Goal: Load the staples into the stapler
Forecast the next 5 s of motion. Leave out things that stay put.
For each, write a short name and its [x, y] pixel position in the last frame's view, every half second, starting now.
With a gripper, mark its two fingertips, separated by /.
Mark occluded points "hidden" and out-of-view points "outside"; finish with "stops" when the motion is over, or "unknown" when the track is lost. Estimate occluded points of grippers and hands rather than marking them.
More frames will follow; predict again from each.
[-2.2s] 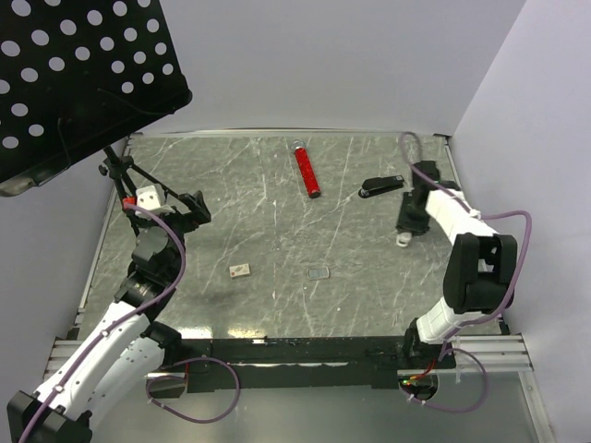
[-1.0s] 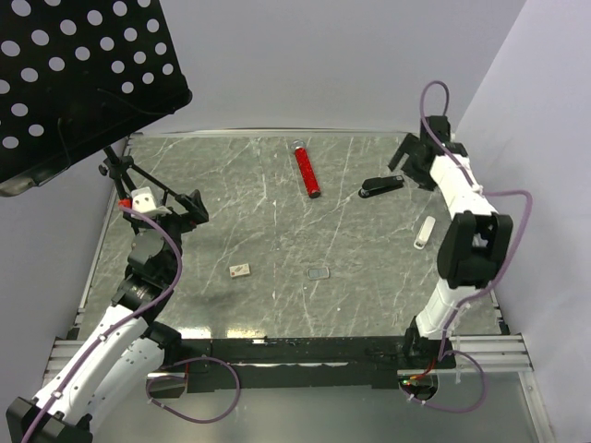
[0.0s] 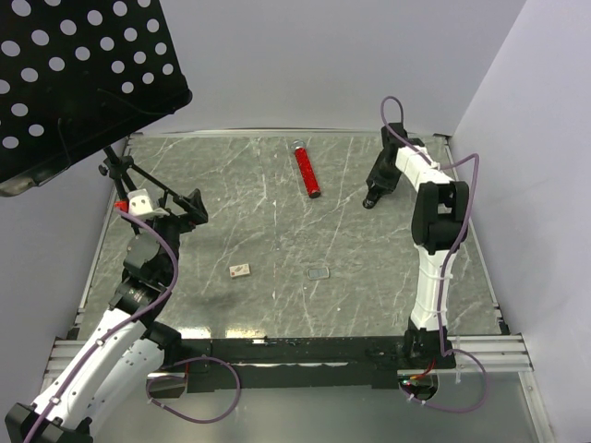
black stapler: [378, 190] [361, 213] [309, 238] [282, 280] [278, 290] [278, 290] [278, 290] [278, 290] [278, 290] [279, 290] [283, 286]
robot's left gripper: [162, 198]/[196, 189] [164, 197]/[198, 189] [181, 199]/[215, 197] [179, 203]/[214, 213] [206, 214]/[235, 232] [251, 228]/[268, 256] [296, 268]/[298, 298] [297, 278]/[295, 302] [295, 285]/[293, 304] [298, 289]/[297, 299] [300, 277]/[300, 287]
robot's right gripper: [370, 190]/[380, 194] [359, 217]/[368, 217] [312, 241]/[318, 235] [284, 295]/[287, 286] [288, 293]/[297, 270] [327, 258]/[352, 242] [337, 253]/[363, 239] [338, 255]/[364, 242] [337, 260]/[362, 248] [336, 260]/[361, 249] [334, 259]/[359, 252]

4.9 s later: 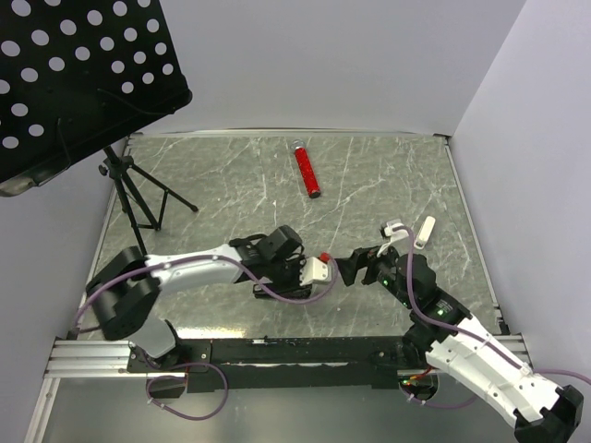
black stapler: [282, 291] [288, 268] [292, 261] [294, 257] [300, 248] [306, 238] [313, 222] [323, 213] [325, 216] [324, 220] [323, 222]
robot's left gripper: [299, 285]/[299, 294] [297, 253]/[301, 262] [300, 245]/[305, 253] [302, 243]/[307, 251] [303, 240]/[308, 248] [278, 228]/[285, 236] [259, 239]/[265, 242] [251, 240]/[269, 240] [270, 195]/[295, 210] [312, 203]/[323, 227] [321, 216]/[324, 225]
robot's right gripper: [335, 260]/[360, 250] [321, 258]/[342, 253] [306, 252]/[319, 250] [307, 247]/[314, 246] [307, 245]/[307, 245] [341, 219]/[342, 219] [354, 204]/[354, 205] [367, 194]/[367, 195] [364, 197]/[364, 198] [360, 201]/[360, 202] [358, 202]/[359, 203]

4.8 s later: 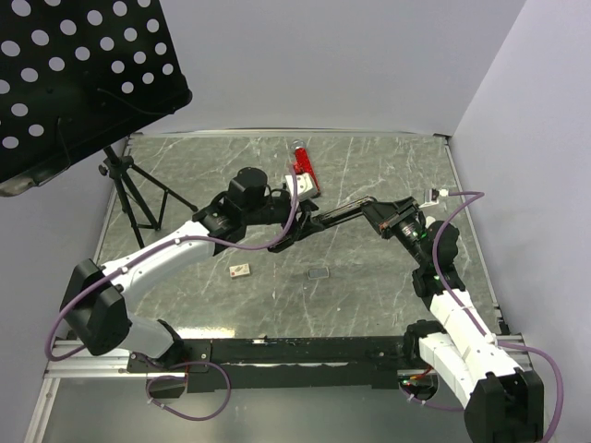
black stapler: [323, 222] [323, 222] [294, 228] [282, 233] [285, 239] [285, 240] [285, 240] [285, 237] [284, 241] [282, 251] [281, 262]
robot's left gripper: [318, 209]/[324, 227] [321, 216]/[324, 225] [306, 216]/[309, 224] [292, 227]/[294, 235] [290, 234]/[292, 243] [246, 177]/[269, 200] [174, 174]/[211, 173] stops
robot's right gripper: [359, 201]/[359, 202] [359, 201]/[359, 202] [353, 210]/[357, 219] [361, 232]/[377, 239] [352, 236]/[370, 237] [319, 226]/[337, 216] [290, 235]/[302, 217] [292, 245]/[298, 233] [287, 237]/[291, 233] [271, 240]/[277, 238] [282, 270]/[287, 267]

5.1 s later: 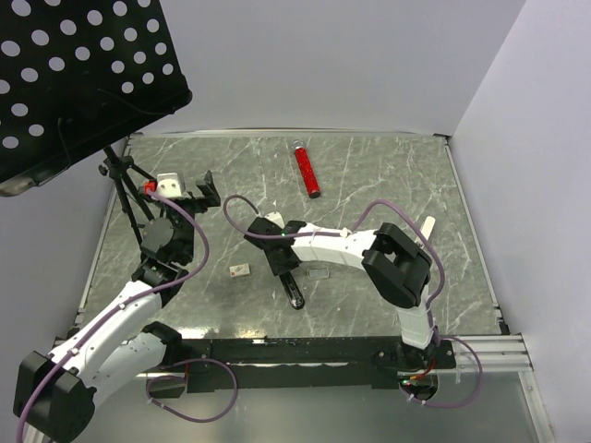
robot's right gripper: [281, 271]/[287, 268] [276, 268]/[298, 260] [314, 268]/[331, 266] [316, 272]/[325, 271] [313, 272]/[320, 271] [315, 273]/[319, 272] [316, 273]/[318, 272] [316, 263]/[319, 263] [351, 279]/[353, 278] [350, 284]/[356, 284] [348, 282]/[356, 283]

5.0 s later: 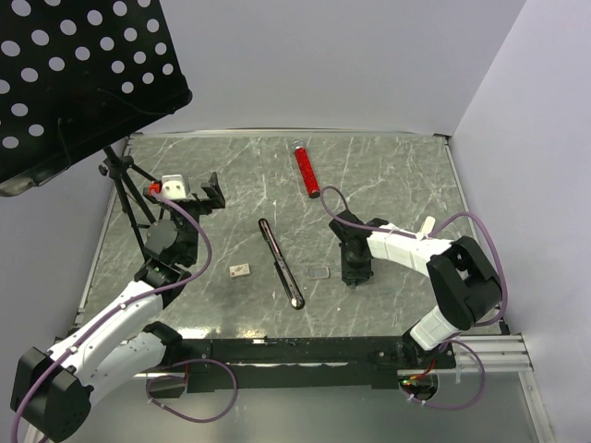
robot's right gripper: [348, 282]/[356, 283] [351, 282]/[354, 282] [331, 265]/[334, 265] [290, 276]/[293, 274] [289, 282]/[292, 280] stops

